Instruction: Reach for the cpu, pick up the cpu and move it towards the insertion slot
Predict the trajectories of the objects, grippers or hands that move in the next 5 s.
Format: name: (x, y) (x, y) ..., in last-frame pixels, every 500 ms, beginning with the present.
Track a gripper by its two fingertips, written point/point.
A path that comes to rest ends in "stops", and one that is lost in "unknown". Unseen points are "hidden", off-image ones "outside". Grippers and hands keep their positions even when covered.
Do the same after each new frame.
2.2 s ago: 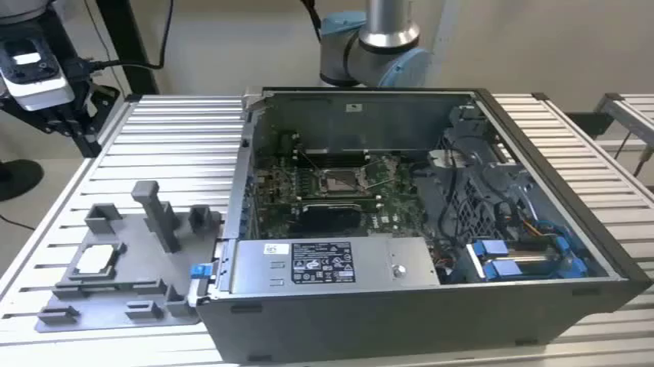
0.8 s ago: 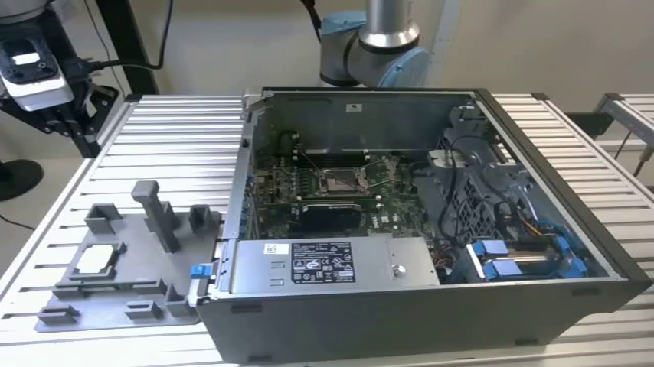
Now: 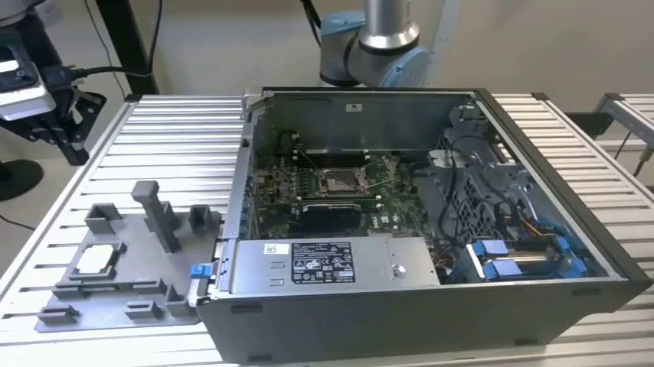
gripper: (78, 162)/(78, 162) (68, 170)/(68, 170) (58, 176)/(58, 176) (51, 178)/(51, 178) (49, 178)/(49, 178) (47, 178)/(47, 178) (46, 178)/(46, 178) (46, 178)/(46, 178) (78, 169)/(0, 172) stops

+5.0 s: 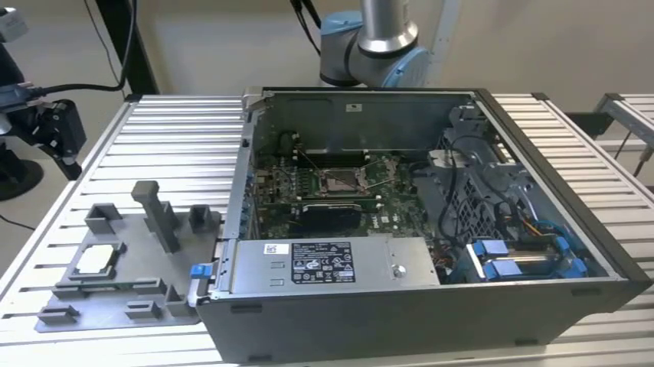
gripper: (79, 171)/(2, 175) (81, 175)/(5, 178) (84, 178)/(8, 181) (86, 181)/(11, 185) (88, 184)/(14, 188) (90, 187)/(17, 190) (92, 189)/(20, 192) (94, 190)/(23, 194) (96, 192)/(26, 195) stops

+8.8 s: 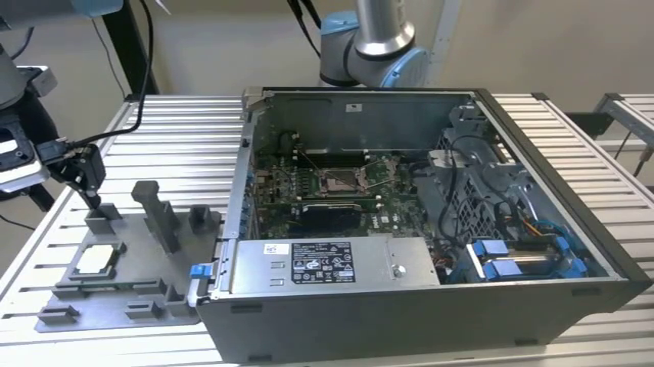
gripper: (99, 202)/(32, 206) (99, 204)/(33, 208) (99, 206)/(33, 209) (99, 206)/(33, 210) (100, 207)/(34, 211) (100, 208)/(34, 211) (101, 209)/(36, 213) (103, 212)/(38, 216) (104, 215)/(40, 219) stops

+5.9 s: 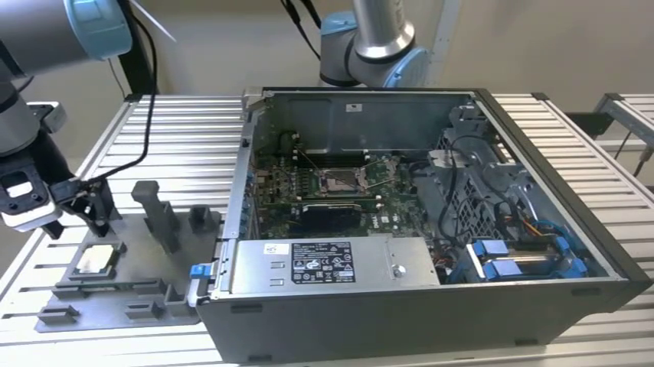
gripper: (107, 231)/(42, 235) (110, 235)/(45, 239) (111, 237)/(47, 241) (112, 238)/(48, 242) (112, 238)/(48, 242) (112, 239)/(48, 243) (112, 245)/(48, 249) (113, 249)/(49, 253) (114, 252)/(51, 256) stops

